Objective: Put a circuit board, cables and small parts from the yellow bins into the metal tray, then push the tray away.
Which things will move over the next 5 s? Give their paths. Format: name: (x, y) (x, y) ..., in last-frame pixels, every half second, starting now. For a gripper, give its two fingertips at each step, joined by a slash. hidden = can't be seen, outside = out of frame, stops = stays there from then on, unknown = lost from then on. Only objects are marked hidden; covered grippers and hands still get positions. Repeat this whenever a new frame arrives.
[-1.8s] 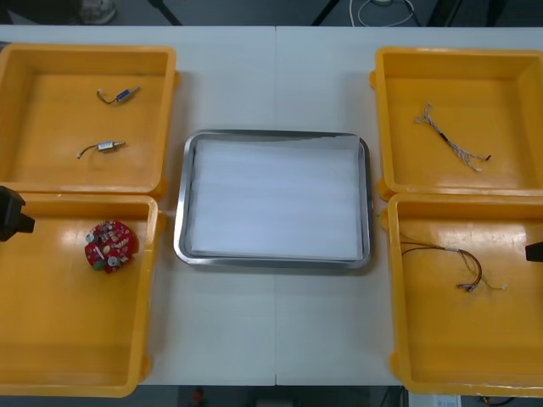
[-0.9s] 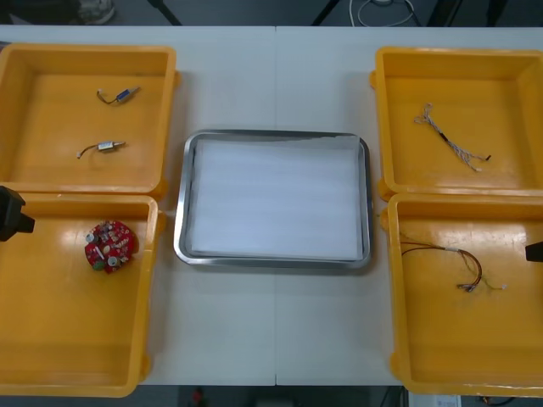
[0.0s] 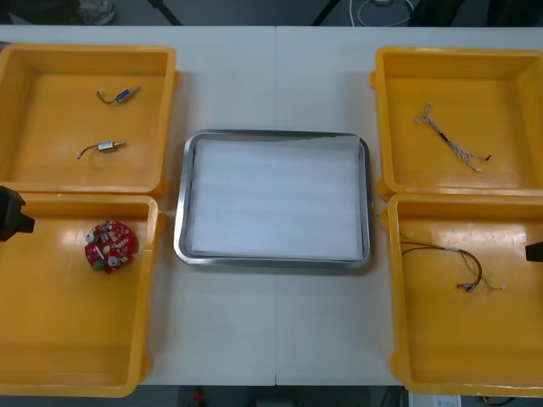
robot's left gripper: (32, 227)/outside (32, 227)/outside (32, 227)/outside (32, 227)/outside (32, 232)/outside (52, 225)/(20, 225) (96, 235)/(69, 234) (124, 247)/(98, 243) (130, 256)/(105, 254) (132, 262)/(108, 260) (137, 265)/(113, 262)
robot's right gripper: (526, 255)/outside (526, 255)/outside (526, 255)/outside (526, 255)/outside (526, 255)/outside (527, 238)/outside (510, 258)/outside (493, 259)/(522, 251) (475, 255)/(497, 241) (460, 260)/(480, 243) (452, 261)/(471, 245)

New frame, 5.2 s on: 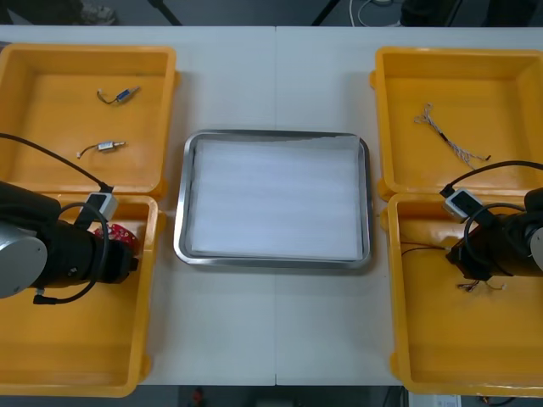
round red circuit board: (113, 248) (110, 250) (98, 254) (81, 232) (65, 210) (139, 199) (217, 215) (227, 221) (232, 224) stops
red and black cable: (455, 261) (455, 261) (456, 254) (471, 252) (487, 251) (484, 236) (483, 233) (485, 228) (486, 225) (484, 220) (466, 206)
robot's left gripper: (136, 265)/(112, 262) (127, 265)/(119, 265) (114, 267)/(106, 266) (67, 259)/(58, 258) (88, 221)/(78, 221) (158, 217)/(148, 215) (226, 229)/(218, 226) (251, 242)/(242, 239) (251, 240)/(242, 238) (248, 235)/(222, 228) (213, 189)/(184, 187)
robot's right gripper: (449, 257)/(467, 242) (448, 253)/(459, 244) (455, 249)/(456, 249) (474, 247)/(474, 246) (504, 253)/(504, 253) (500, 235)/(501, 235) (500, 233)/(500, 233) (503, 225)/(504, 225) (504, 225)/(504, 225) (505, 224)/(505, 224) (490, 199)/(490, 199)

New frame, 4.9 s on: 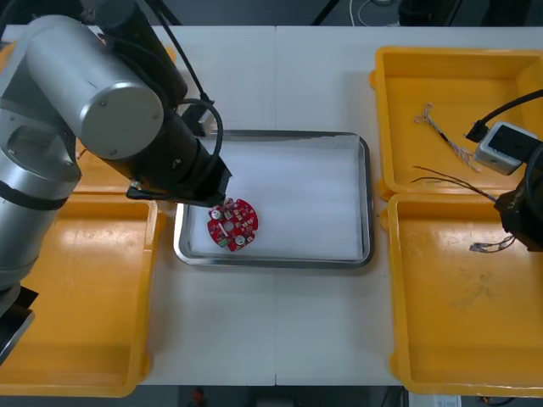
red and black cable: (478, 209) (417, 192) (372, 202) (350, 209) (329, 216) (307, 223) stops
robot's left gripper: (221, 202)/(193, 198) (159, 160)/(131, 160) (130, 151)/(102, 153) (123, 129)/(96, 136) (120, 124)/(95, 135) (125, 128)/(102, 140) (117, 136)/(97, 152) (116, 131)/(99, 148) (119, 138)/(100, 154) (111, 145)/(105, 150) (110, 143)/(104, 148)
robot's right gripper: (497, 207)/(497, 206) (436, 187)/(436, 186) (383, 191)/(383, 191) (332, 194)/(332, 194) (313, 218)/(313, 218) (315, 224)/(314, 212) (322, 235)/(318, 208) (343, 219)/(342, 189) (366, 179)/(374, 150) (436, 150)/(454, 123) (473, 161)/(495, 140)

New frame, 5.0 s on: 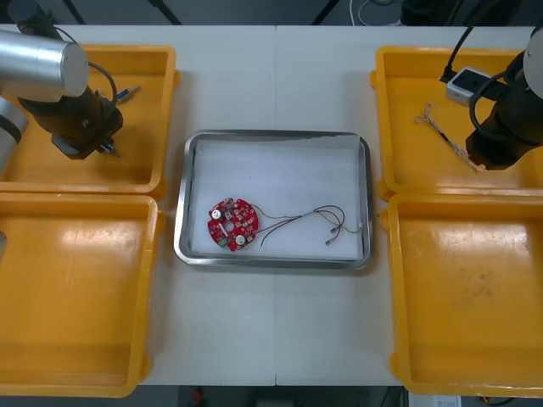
white twisted cable: (449, 140) (449, 140) (449, 140) (449, 140) (449, 140) (450, 141) (452, 142) (457, 139) (465, 122) (434, 105) (375, 130)
small silver and blue motor: (103, 147) (92, 133) (145, 145) (201, 163) (224, 174) stops
robot's left gripper: (110, 143)/(104, 148) (101, 131)/(93, 135) (149, 133)/(139, 135) (224, 164)/(215, 164) (235, 174)/(227, 173) (239, 173)/(226, 173) (244, 173)/(219, 172) (228, 151)/(200, 153) (180, 110)/(152, 117) (150, 96)/(123, 96) (145, 93)/(122, 89)
robot's right gripper: (473, 161)/(495, 140) (486, 152)/(510, 137) (474, 133)/(499, 121) (452, 141)/(475, 131) (442, 148)/(465, 140) (436, 150)/(458, 145) (447, 146)/(450, 146) (458, 140)/(458, 140) (472, 126)/(472, 125) (438, 104)/(438, 104) (377, 137)/(377, 137)

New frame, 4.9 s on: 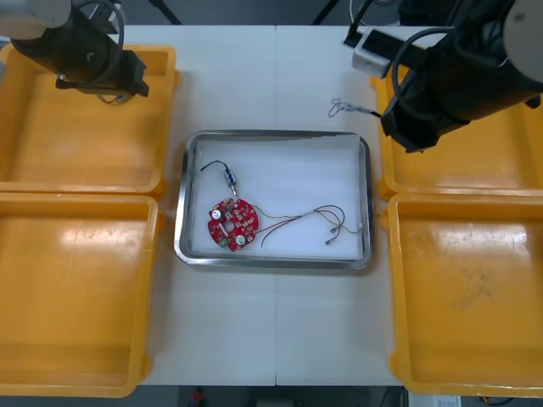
white twisted cable: (382, 120) (348, 166) (312, 176) (310, 186) (309, 192) stops
robot's left gripper: (147, 93)/(123, 93) (136, 86)/(113, 81) (137, 90)/(114, 87) (138, 89)/(116, 86) (138, 88)/(116, 82) (136, 94)/(114, 88) (137, 100)/(115, 93) (130, 98)/(123, 96) (132, 108)/(125, 106) (137, 95)/(130, 93) (172, 109)/(163, 107)
robot's right gripper: (387, 125)/(387, 124) (354, 166)/(354, 166) (315, 174)/(315, 174) (315, 186)/(315, 186) (314, 201)/(319, 175) (337, 183)/(344, 155) (365, 145)/(387, 124) (427, 159)/(455, 148) (490, 183)/(522, 179) (517, 229)/outside (517, 238)/outside

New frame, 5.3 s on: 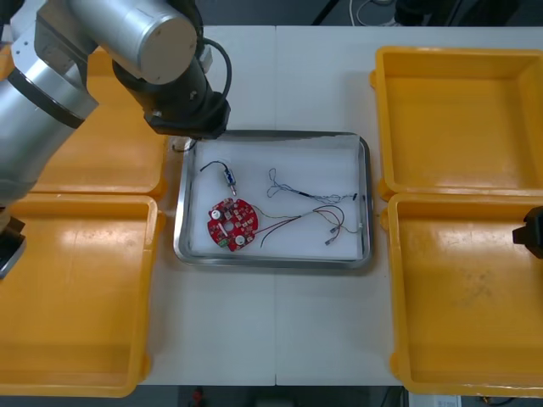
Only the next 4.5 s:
small silver and blue motor: (196, 138) (232, 168) (235, 177) (238, 181) stops
robot's left gripper: (207, 136)/(198, 135) (243, 167)/(235, 166) (250, 174)/(232, 172) (252, 177)/(226, 174) (223, 152)/(193, 151) (159, 154)/(128, 156) (116, 168)/(87, 168) (62, 187)/(31, 188) (36, 203)/(4, 205) (24, 214)/outside
robot's right gripper: (514, 238)/outside (512, 239)/outside (510, 240)/outside (510, 240)/outside (475, 248)/(506, 243) (404, 238)/(429, 223) (338, 258)/(357, 234) (283, 264)/(290, 235) (274, 282)/(277, 253) (277, 281)/(280, 253)

